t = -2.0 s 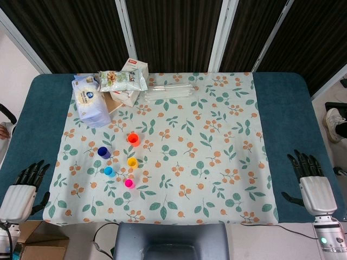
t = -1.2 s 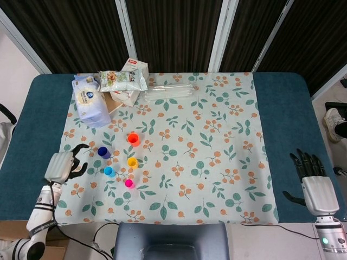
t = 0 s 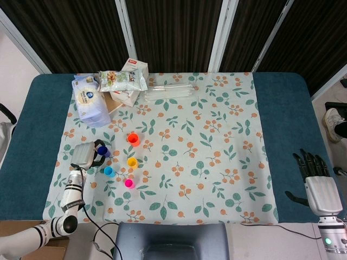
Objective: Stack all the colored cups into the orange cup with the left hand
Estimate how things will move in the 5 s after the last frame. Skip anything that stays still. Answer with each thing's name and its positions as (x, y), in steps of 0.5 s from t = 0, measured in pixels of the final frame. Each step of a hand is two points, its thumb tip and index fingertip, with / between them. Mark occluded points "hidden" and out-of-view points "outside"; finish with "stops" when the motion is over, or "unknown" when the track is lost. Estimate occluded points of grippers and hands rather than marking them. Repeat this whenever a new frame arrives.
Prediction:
dark blue cup: (104, 152) (117, 135) (131, 138) stops
yellow cup: (132, 163) (132, 163) (132, 163) (132, 163) (132, 163) (132, 163) (133, 163) (133, 146) (130, 134) (133, 139) (133, 139)
left robot hand: (104, 157)/(105, 145) (117, 140)/(117, 129) (130, 143)/(131, 127) (131, 152)/(133, 131) (133, 173)/(137, 153) (131, 170)/(134, 155) (132, 168)/(135, 157) (132, 151)/(133, 139) (129, 140)/(130, 129) (131, 143)/(130, 121) (112, 164)/(114, 138)
right robot hand: (286, 192)/(294, 154) (287, 192)/(295, 154) (289, 191)/(299, 153) (289, 192)/(298, 153) (286, 193)/(294, 155) (287, 194)/(296, 155) (287, 193)/(295, 155) (289, 194)/(298, 155) (292, 193)/(302, 154) (292, 193)/(301, 154) (288, 194)/(297, 155)

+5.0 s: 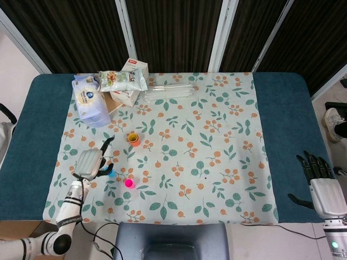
light blue cup: (110, 172) (110, 172) (110, 171) (110, 170) (124, 145) (133, 135) (134, 136) stops
left robot hand: (112, 164)/(114, 138) (104, 178)/(106, 156) (109, 178)/(111, 164) (112, 175)/(113, 165) (126, 150)/(127, 140) (135, 140)/(136, 130) (134, 141)/(136, 131) (135, 145)/(134, 121) (128, 174)/(131, 147) (123, 193)/(126, 168) (127, 193)/(130, 175)

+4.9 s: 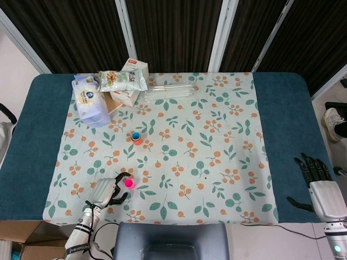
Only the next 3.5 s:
pink cup: (130, 184) (130, 184) (129, 185) (134, 159) (137, 138) stops
left robot hand: (127, 193)/(130, 175) (128, 191)/(132, 177) (130, 189)/(133, 180) (136, 163)/(138, 154) (140, 143)/(140, 133) (139, 138)/(139, 129) (138, 141)/(134, 118) (121, 164)/(123, 137)
right robot hand: (287, 198)/(295, 158) (288, 197)/(297, 158) (289, 197)/(297, 158) (289, 197)/(297, 158) (292, 195)/(302, 156) (294, 194)/(304, 155) (293, 194)/(303, 155) (290, 197)/(297, 158)

